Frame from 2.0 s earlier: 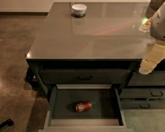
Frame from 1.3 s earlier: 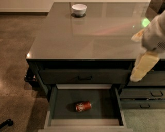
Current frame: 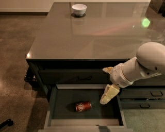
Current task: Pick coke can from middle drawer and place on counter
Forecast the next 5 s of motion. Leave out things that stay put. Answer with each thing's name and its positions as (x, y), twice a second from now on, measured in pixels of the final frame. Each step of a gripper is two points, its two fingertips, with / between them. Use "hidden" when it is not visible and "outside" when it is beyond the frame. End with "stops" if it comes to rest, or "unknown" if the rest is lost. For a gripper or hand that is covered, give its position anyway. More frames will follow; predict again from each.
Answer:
robot gripper with yellow fingers: (103, 70)/(102, 103) (100, 75)/(98, 106) (95, 79)/(94, 107) (94, 83)/(94, 111) (93, 88)/(92, 115) (91, 90)/(90, 117) (89, 93)/(88, 119) (87, 94)/(85, 119) (84, 95)/(82, 119) (81, 95)/(80, 119) (82, 94)/(80, 118)

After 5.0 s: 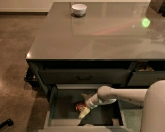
red coke can: (84, 106) (84, 106) (84, 106) (82, 108) (81, 109) (85, 108) (88, 108) (91, 107) (90, 102) (93, 98) (95, 93)
robot gripper with yellow fingers: (82, 94)/(80, 118) (83, 95)/(82, 118) (85, 96)/(83, 119) (82, 102)/(81, 115) (81, 103)/(81, 113) (85, 103)/(84, 113) (88, 102)/(87, 114) (92, 101)/(90, 113) (91, 96)/(89, 109) (93, 92)/(91, 104) (96, 88)/(94, 99)

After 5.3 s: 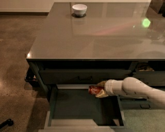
red coke can: (96, 90) (101, 94) (102, 86) (102, 74) (103, 67) (104, 55) (102, 44) (98, 37) (96, 38) (94, 42) (93, 46)
robot gripper with yellow fingers: (97, 85)/(96, 96) (102, 88)/(100, 100) (103, 79)/(101, 92) (104, 67)/(102, 80) (104, 60)/(103, 74) (104, 48)/(104, 63) (101, 36)/(102, 51) (97, 30)/(98, 44) (95, 30)/(96, 44) (93, 35)/(94, 47) (92, 39)/(93, 51)

